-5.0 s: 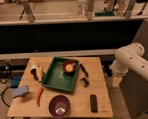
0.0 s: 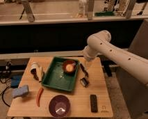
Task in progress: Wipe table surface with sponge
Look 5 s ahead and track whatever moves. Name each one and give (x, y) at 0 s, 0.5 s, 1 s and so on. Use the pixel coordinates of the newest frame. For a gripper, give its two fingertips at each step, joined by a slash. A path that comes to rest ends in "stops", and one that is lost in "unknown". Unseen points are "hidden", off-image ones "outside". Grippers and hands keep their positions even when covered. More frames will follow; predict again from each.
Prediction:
robot's right gripper: (85, 69)/(81, 54) (81, 69)/(76, 54) (77, 69)/(72, 55) (75, 69)/(68, 55) (69, 69)/(62, 56) (68, 69)/(60, 57) (67, 70)/(59, 58) (66, 70)/(58, 58) (67, 69)/(59, 58) (67, 69)/(59, 58) (61, 74)/(51, 63)

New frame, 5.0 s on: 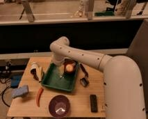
blue sponge: (20, 92) (20, 92) (20, 92) (20, 92) (20, 92) (20, 92) (21, 92) (21, 92) (21, 92) (20, 94) (20, 95)
robot's right gripper: (61, 74)/(51, 63) (45, 83)/(32, 73) (31, 90)/(19, 81) (32, 92)/(20, 83) (30, 94)/(17, 85) (28, 94)/(20, 88) (26, 92)/(24, 90) (26, 92)/(25, 91) (26, 92)/(25, 91) (23, 88)/(22, 87) (24, 93)/(23, 92)

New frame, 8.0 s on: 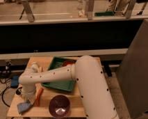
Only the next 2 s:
blue sponge: (25, 107) (28, 109) (31, 111) (34, 106) (37, 100)
robot's right gripper: (28, 103)/(27, 102) (28, 106)/(27, 106) (33, 108)/(32, 107) (40, 104)/(39, 103) (38, 96)/(37, 95)

